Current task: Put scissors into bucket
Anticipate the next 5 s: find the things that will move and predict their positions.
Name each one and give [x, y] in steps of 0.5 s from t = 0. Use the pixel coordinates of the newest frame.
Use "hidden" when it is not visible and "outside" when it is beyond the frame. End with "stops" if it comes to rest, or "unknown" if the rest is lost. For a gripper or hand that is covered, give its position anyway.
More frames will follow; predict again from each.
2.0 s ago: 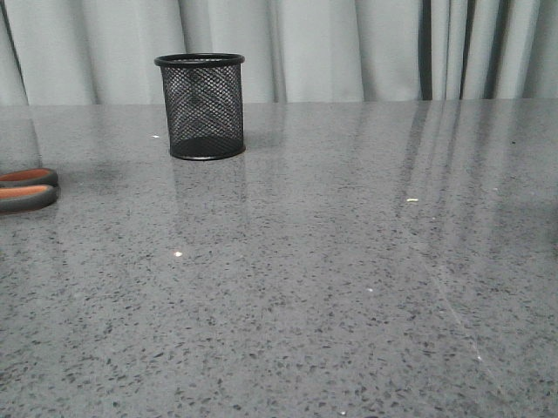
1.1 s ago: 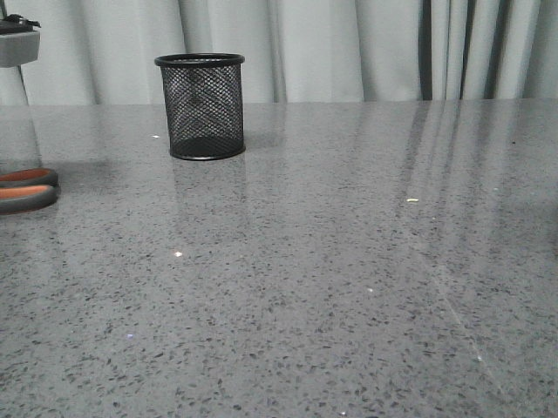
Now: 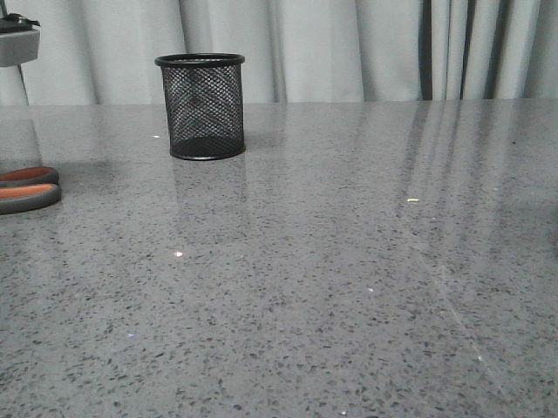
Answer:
orange and grey scissors: [23, 191] [24, 153] [24, 116] hidden hidden hidden hidden hidden hidden hidden hidden

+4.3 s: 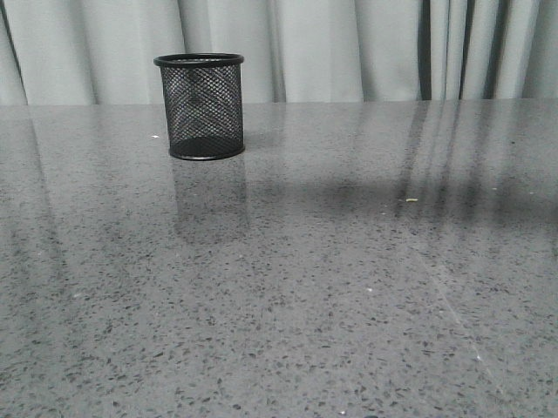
orange and grey scissors: hidden hidden [210, 9] [228, 15] [240, 25] [238, 34] [222, 50] [236, 56] stops

